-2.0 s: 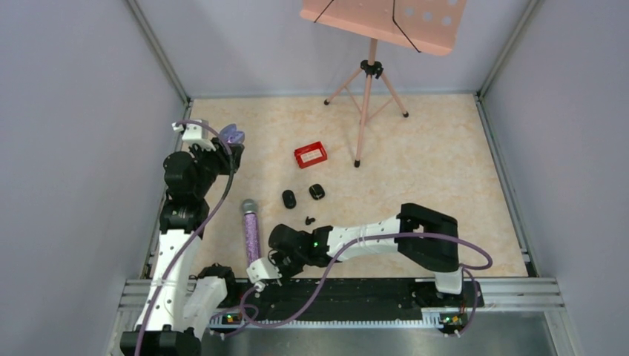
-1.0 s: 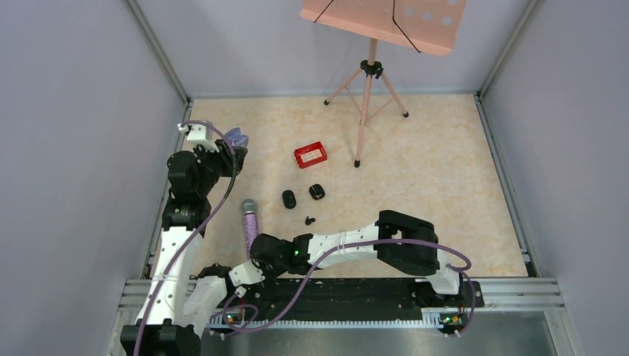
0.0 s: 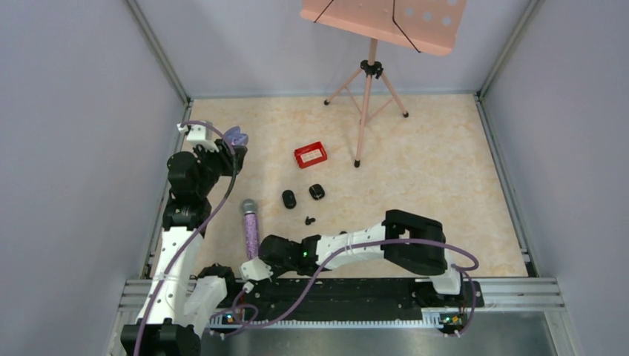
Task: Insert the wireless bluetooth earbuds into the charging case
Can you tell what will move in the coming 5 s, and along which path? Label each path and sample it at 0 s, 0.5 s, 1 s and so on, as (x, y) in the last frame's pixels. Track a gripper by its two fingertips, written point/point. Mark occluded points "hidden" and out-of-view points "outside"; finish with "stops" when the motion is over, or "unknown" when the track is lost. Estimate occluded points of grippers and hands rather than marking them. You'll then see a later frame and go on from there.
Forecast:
lavender charging case: (236, 138) (256, 136) (284, 135) (301, 149) (304, 145) (304, 141) (304, 139) (305, 138) (308, 138) (315, 142) (326, 144)
lavender earbud: hidden hidden (308, 168) (304, 149) (307, 144) (310, 142) (311, 141) (311, 141) (314, 142) (317, 146) hidden
robot's left gripper: (237, 148)/(245, 148) (259, 147)/(266, 151) (282, 140)/(284, 146) (303, 160)/(302, 169) (304, 149)/(303, 158) (304, 145)/(303, 153) (304, 145)/(303, 153) (304, 144)/(303, 152) (307, 143)/(307, 151) (312, 144)/(313, 150) (323, 148)/(325, 152)
robot's right gripper: (277, 252)/(277, 252) (297, 200)/(297, 200) (314, 164)/(314, 163) (306, 141)/(306, 140) (308, 141)/(308, 140) (313, 138)/(312, 138) (314, 138)/(313, 138) (314, 141)/(313, 138) (327, 131)/(327, 113) (320, 142)/(321, 127) (351, 139)/(358, 121)

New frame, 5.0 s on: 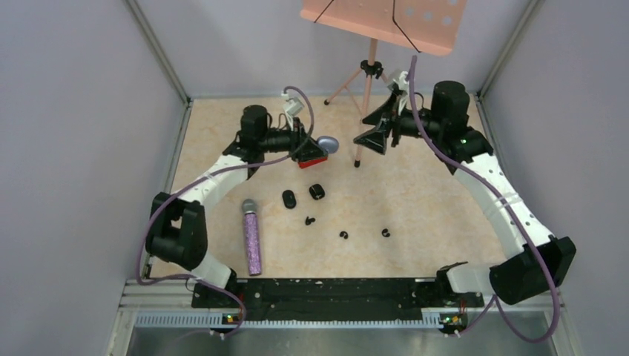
lavender charging case: (327, 145) (360, 179) (358, 181) (348, 187) (347, 187) (342, 185) stops
robot's left gripper: (326, 151)/(328, 154) (355, 184)/(360, 186) (353, 185)/(359, 188) (337, 177)/(358, 187) (277, 140)/(304, 144) (239, 162)/(264, 155) (234, 164)/(255, 153) (236, 161)/(256, 151) (237, 162)/(257, 152) stops
robot's right gripper: (354, 139)/(362, 121) (390, 164)/(411, 148) (393, 176)/(414, 161) (388, 175)/(407, 160) (363, 169)/(373, 152) (324, 180)/(324, 161) (322, 188)/(319, 171) (317, 198)/(313, 181) (311, 199)/(307, 184) (315, 204)/(312, 189) (315, 202)/(312, 188)

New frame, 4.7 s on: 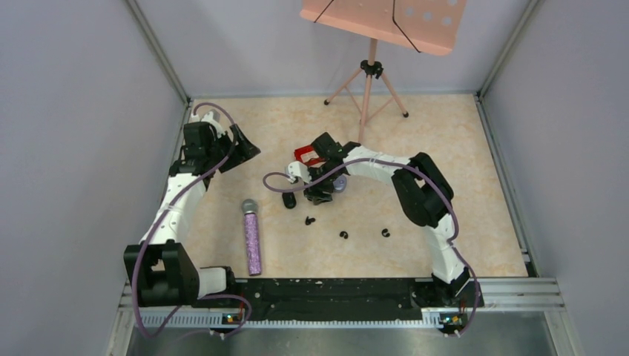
black charging case: (316, 194) (317, 195) (317, 195) (316, 151) (314, 116) (312, 118) (318, 120) (325, 131) stops
robot's left gripper: (240, 160)/(259, 150) (241, 160)/(259, 150) (244, 160)/(261, 150) (280, 137)/(291, 134) (310, 117)/(316, 124) (317, 118)/(319, 121) (321, 120)/(322, 124) (323, 132)/(323, 138) (327, 134)/(327, 141) stops
robot's right gripper: (315, 204)/(312, 189) (315, 202)/(313, 188) (317, 200)/(315, 189) (318, 146)/(320, 132) (317, 125)/(320, 109) (315, 126)/(318, 111) (317, 130)/(321, 108) (333, 137)/(334, 126) (330, 140)/(330, 133) (330, 136)/(330, 133) (330, 131)/(330, 128)

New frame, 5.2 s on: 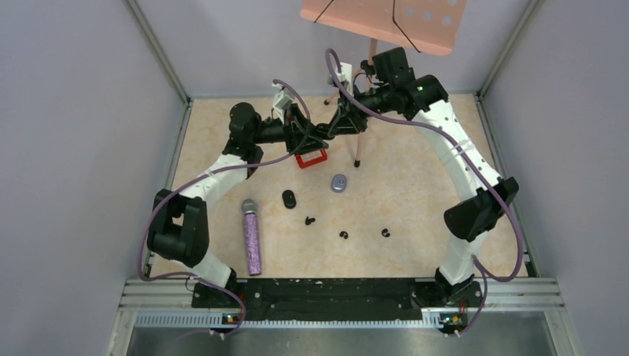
black charging case: (323, 130) (323, 130) (323, 130) (323, 129) (323, 129) (323, 127) (324, 125) (324, 126) (318, 125) (302, 126) (305, 130)
robot's left gripper: (328, 136)/(329, 144) (329, 137)/(330, 144) (329, 138)/(330, 143) (329, 136)/(330, 142) (330, 137)/(331, 141) (330, 135)/(331, 140) (331, 131)/(331, 136) (334, 135)/(334, 141) (324, 130)/(325, 135) (306, 130)/(308, 135) (313, 138)/(314, 142)
robot's right gripper: (328, 132)/(328, 129) (327, 132)/(328, 129) (327, 133)/(327, 129) (326, 132)/(327, 128) (327, 132)/(327, 129) (325, 131)/(327, 124) (324, 126)/(327, 120) (328, 115)/(332, 110) (333, 110)/(337, 102) (334, 124)/(337, 116) (313, 132)/(314, 124)

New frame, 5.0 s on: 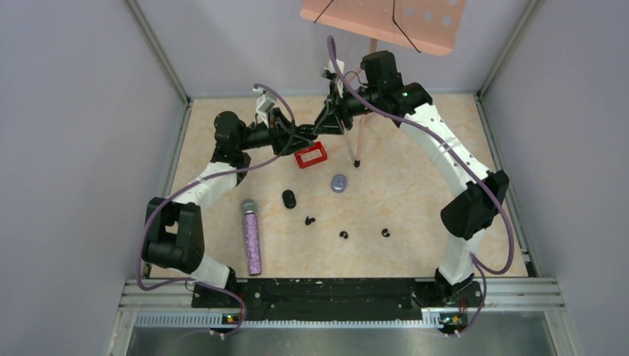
black charging case: (306, 131) (306, 131) (305, 131) (305, 131) (305, 129) (306, 128) (306, 128) (308, 128) (310, 127) (308, 126) (294, 121)
robot's left gripper: (314, 138)/(314, 142) (314, 137)/(315, 142) (315, 137)/(316, 142) (315, 135)/(316, 140) (315, 133)/(316, 138) (315, 132)/(316, 138) (315, 132)/(316, 137) (315, 132)/(316, 137) (317, 134)/(317, 139) (315, 132)/(316, 136) (301, 129)/(303, 132)
robot's right gripper: (312, 132)/(314, 125) (311, 132)/(312, 126) (311, 131)/(311, 128) (310, 132)/(311, 129) (310, 129)/(311, 126) (311, 127)/(311, 124) (311, 126)/(312, 124) (311, 124)/(314, 118) (314, 115)/(318, 111) (339, 120)/(344, 111) (348, 192)/(350, 187)

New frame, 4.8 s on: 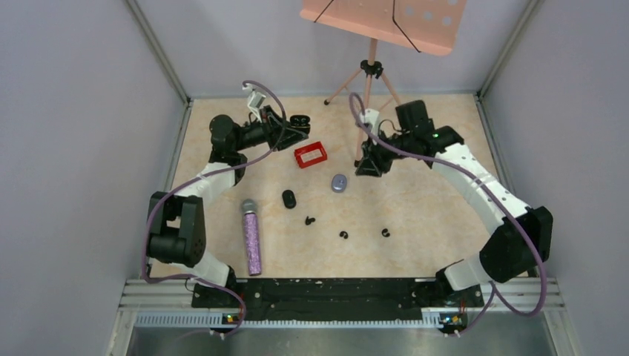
black charging case: (300, 124) (281, 116) (273, 115) (264, 114) (260, 113) (268, 118) (294, 129) hidden hidden hidden hidden
robot's left gripper: (306, 131)/(308, 134) (289, 123)/(291, 125) (276, 116)/(280, 117) (267, 117)/(271, 117) (268, 119)/(271, 119) (270, 121)/(273, 121) (302, 134)/(305, 139) (318, 144)/(321, 151) stops
robot's right gripper: (355, 173)/(358, 167) (332, 205)/(333, 201) (320, 218)/(322, 213) (313, 222)/(315, 217) (310, 219)/(312, 215) (322, 210)/(323, 207) (347, 136)/(348, 132) (337, 134)/(337, 130) (328, 129)/(329, 125) (325, 138)/(326, 134) (325, 136)/(326, 132)

